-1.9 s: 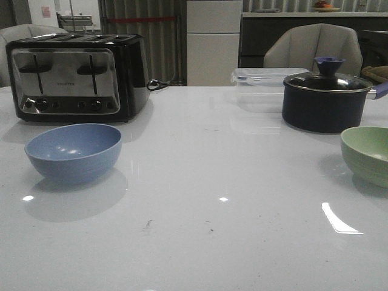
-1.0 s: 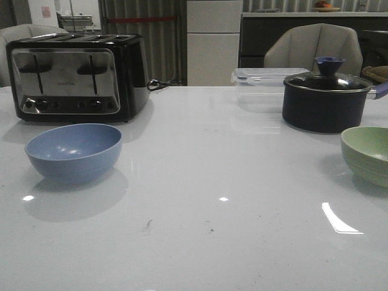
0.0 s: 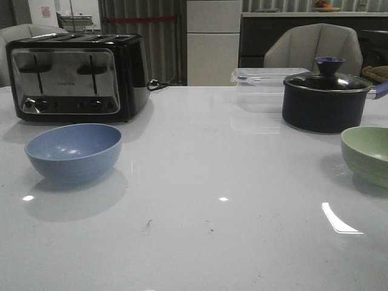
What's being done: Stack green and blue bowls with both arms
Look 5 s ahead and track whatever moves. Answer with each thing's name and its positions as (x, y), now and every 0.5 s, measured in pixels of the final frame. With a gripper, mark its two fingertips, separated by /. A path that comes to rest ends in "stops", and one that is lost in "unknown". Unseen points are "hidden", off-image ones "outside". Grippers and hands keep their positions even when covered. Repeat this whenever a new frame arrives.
green bowl: (387, 157) (387, 157) (387, 157) (387, 157) (387, 157) (345, 128) (273, 141) (208, 182) (208, 186) stops
robot's right gripper: outside outside outside outside outside outside (265, 134)/(277, 134) (242, 177)/(254, 176) (230, 149)/(256, 145) (258, 72)/(289, 67) (350, 85)/(380, 75)

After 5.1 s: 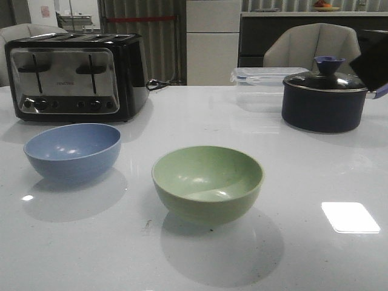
blue bowl: (73, 153) (73, 153) (73, 153) (73, 153) (82, 137) (91, 120) (113, 108) (195, 126) (210, 163) (209, 168) (209, 169)
robot's left gripper: outside outside outside/(28, 125) (18, 156)/(55, 157) (32, 156)/(43, 156) (32, 148)/(40, 148) (76, 99)/(84, 99) (157, 112)/(165, 112) (169, 149)/(177, 150) (164, 150)/(187, 155) (125, 57)/(149, 60)

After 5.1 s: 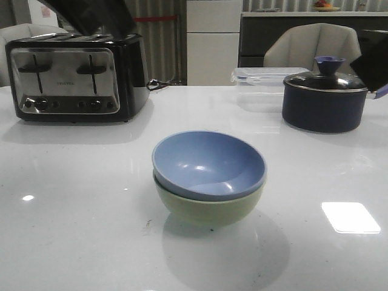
robot's left gripper: (94, 36)/(120, 39) outside outside outside outside outside outside outside outside outside outside
robot's right gripper: (352, 85)/(382, 75) (352, 85)/(382, 75) (361, 87)/outside outside outside stops

